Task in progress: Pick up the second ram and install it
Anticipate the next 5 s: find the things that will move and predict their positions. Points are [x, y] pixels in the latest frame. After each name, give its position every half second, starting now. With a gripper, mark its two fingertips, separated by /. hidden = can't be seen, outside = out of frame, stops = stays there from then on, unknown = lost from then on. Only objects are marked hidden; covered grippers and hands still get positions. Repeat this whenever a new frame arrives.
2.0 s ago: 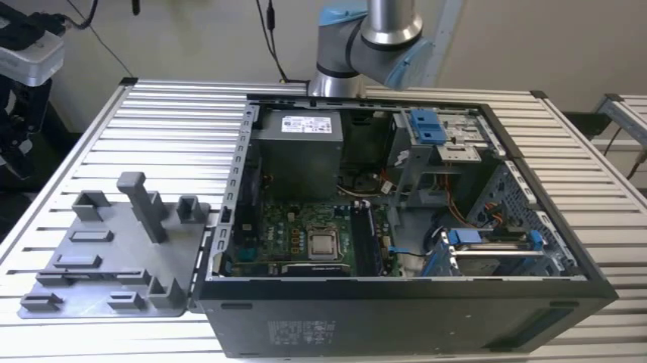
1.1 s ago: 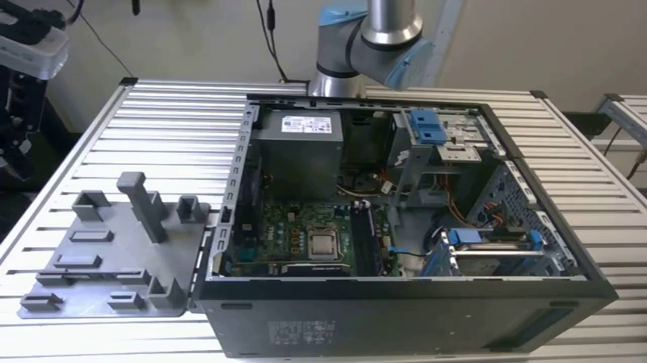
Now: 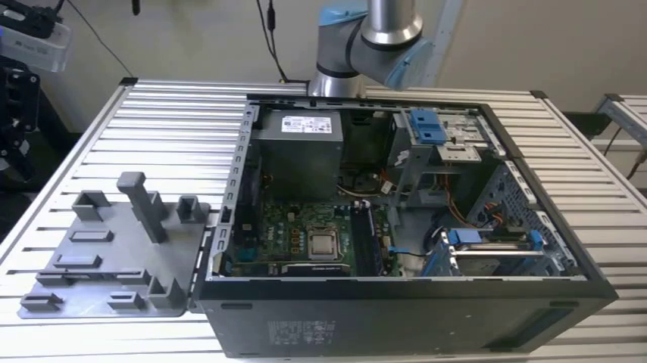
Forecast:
gripper: [25, 177]/[25, 177] [25, 177]/[24, 178] [25, 177]/[25, 178] [29, 174]/[21, 182] [35, 167]/[13, 188] [37, 168]/[14, 190] [41, 170]/[19, 193] [45, 175]/[24, 197] [48, 179]/[28, 201] [50, 184]/[31, 206] [53, 187]/[34, 209]

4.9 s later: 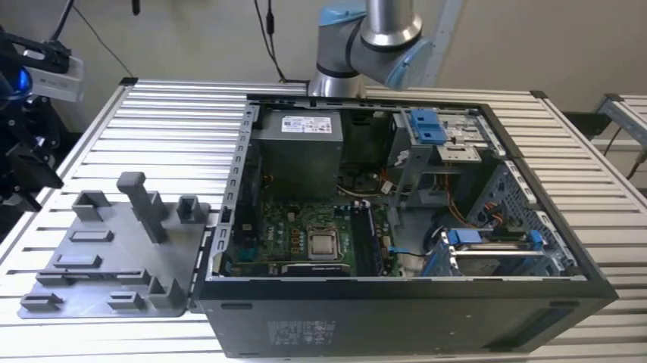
gripper: [52, 186]/[34, 209] [54, 189]/[36, 211] [55, 190]/[38, 213] [55, 191]/[38, 213] [57, 192]/[39, 215] [60, 196]/[43, 218] [62, 200]/[46, 222] [65, 203]/[49, 226] [66, 209]/[49, 232] [68, 213]/[52, 236] [71, 216]/[56, 238]

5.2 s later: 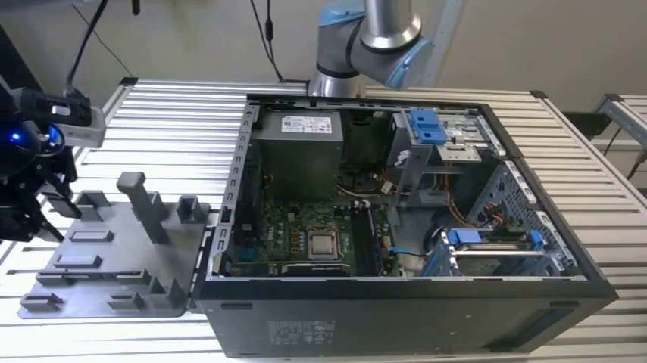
gripper: [71, 217]/[57, 239] [73, 219]/[58, 241] [74, 221]/[60, 243] [76, 223]/[62, 246] [78, 225]/[64, 248] [79, 227]/[66, 250] [80, 229]/[68, 252] stops

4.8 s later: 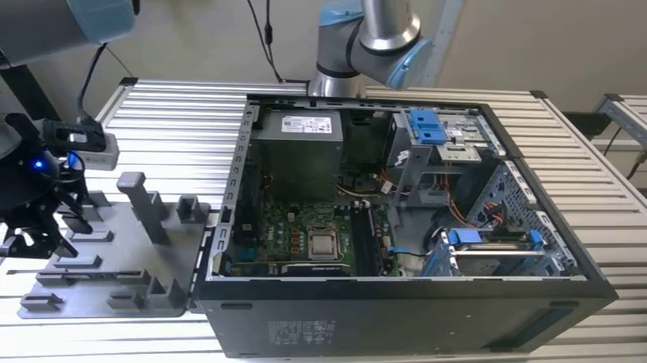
gripper: [83, 233]/[71, 255] [85, 235]/[72, 257] [87, 239]/[76, 261] [90, 242]/[79, 264] [92, 244]/[81, 266] [93, 245]/[82, 267] [94, 247]/[83, 268] [95, 249]/[84, 270] [95, 251]/[84, 272] stops

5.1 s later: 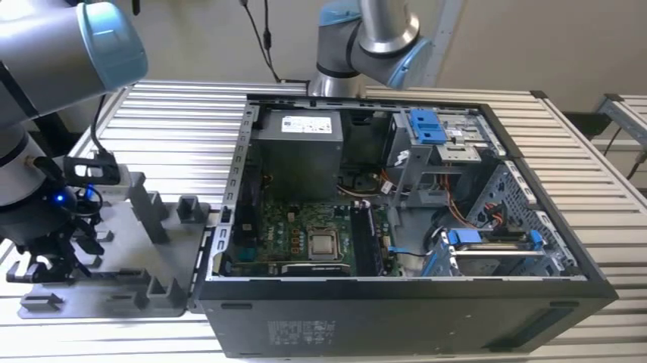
gripper: [95, 254]/[84, 276] [95, 255]/[85, 276] [96, 255]/[85, 277] [96, 256]/[85, 277] [96, 258]/[85, 280] [97, 260]/[86, 282] [98, 262]/[88, 283] [99, 263]/[89, 285] [99, 264]/[89, 285] [99, 264]/[90, 285] [96, 272]/[94, 277]

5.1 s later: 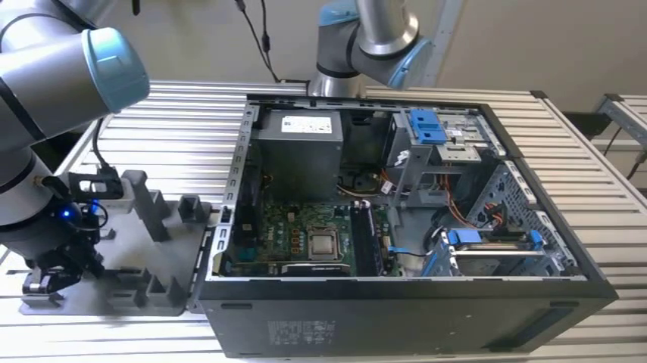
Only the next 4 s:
RAM stick: [93, 273] [93, 273] [92, 272] [92, 272] [92, 271] [90, 268] [88, 265] [86, 262] [85, 260]
gripper: [95, 273]/[94, 276] [95, 273]/[94, 276] [95, 273]/[94, 276] [95, 273]/[94, 276] [93, 271]/[92, 274] [91, 268]/[89, 271] [87, 264]/[86, 267] [85, 262]/[84, 264] [82, 259]/[81, 262]

